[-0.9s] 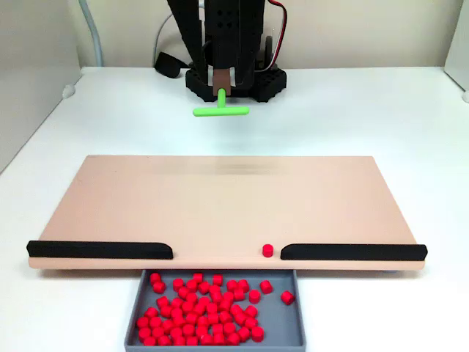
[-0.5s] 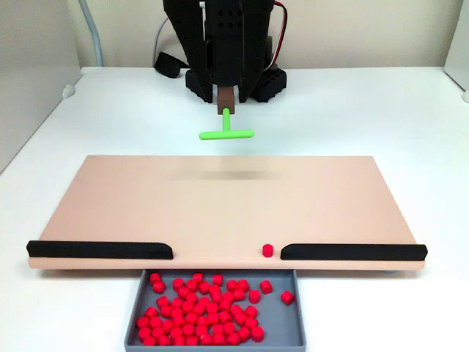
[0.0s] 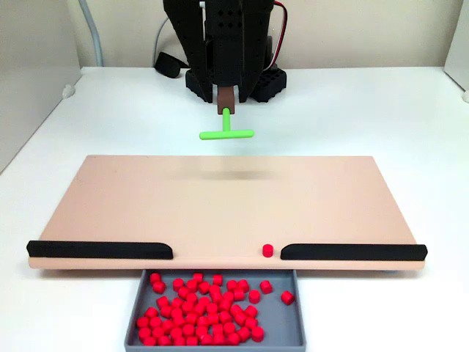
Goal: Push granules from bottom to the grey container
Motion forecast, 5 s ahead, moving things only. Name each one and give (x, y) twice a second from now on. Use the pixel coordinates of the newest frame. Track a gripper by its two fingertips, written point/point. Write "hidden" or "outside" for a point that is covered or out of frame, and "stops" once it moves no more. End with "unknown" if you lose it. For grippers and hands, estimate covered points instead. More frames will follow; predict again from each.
green T-shaped pusher with brown handle: (226, 114) (225, 114) (227, 114) (232, 116) (236, 127) (238, 144) (241, 161) (242, 176) (245, 189) (248, 202) (249, 209)
black gripper: (210, 102)/(241, 101) (210, 102)/(240, 101) (212, 102)/(243, 101) (216, 104)/(248, 103) (220, 114)/(251, 114) (223, 130)/(254, 130) (225, 146)/(257, 145) (226, 159)/(258, 159) (230, 172)/(261, 172) (232, 185)/(265, 185) (233, 191)/(265, 191)

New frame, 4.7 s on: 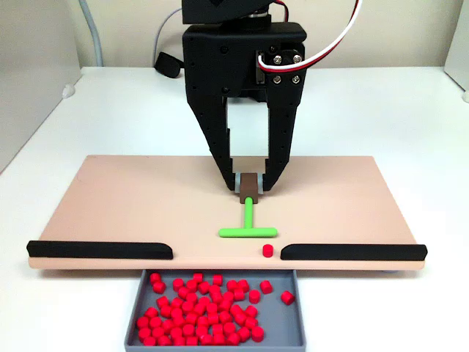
green T-shaped pusher with brown handle: (248, 207) (249, 210) (249, 213) (248, 217) (247, 221) (245, 227) (236, 236) (233, 195) (232, 141) (230, 106) (226, 99)
red granule: (267, 251) (267, 251) (267, 251) (265, 262) (259, 290) (263, 287) stops
red granule: (287, 297) (287, 297) (287, 297) (286, 300) (283, 308) (280, 320) stops
black gripper: (233, 190)/(265, 190) (233, 193)/(266, 193) (233, 195)/(266, 195) (232, 199)/(266, 199) (231, 203)/(265, 203) (228, 209)/(262, 209) (220, 217)/(255, 217) (216, 178)/(251, 178) (214, 128)/(249, 128) (213, 96)/(246, 95) (211, 90)/(243, 90)

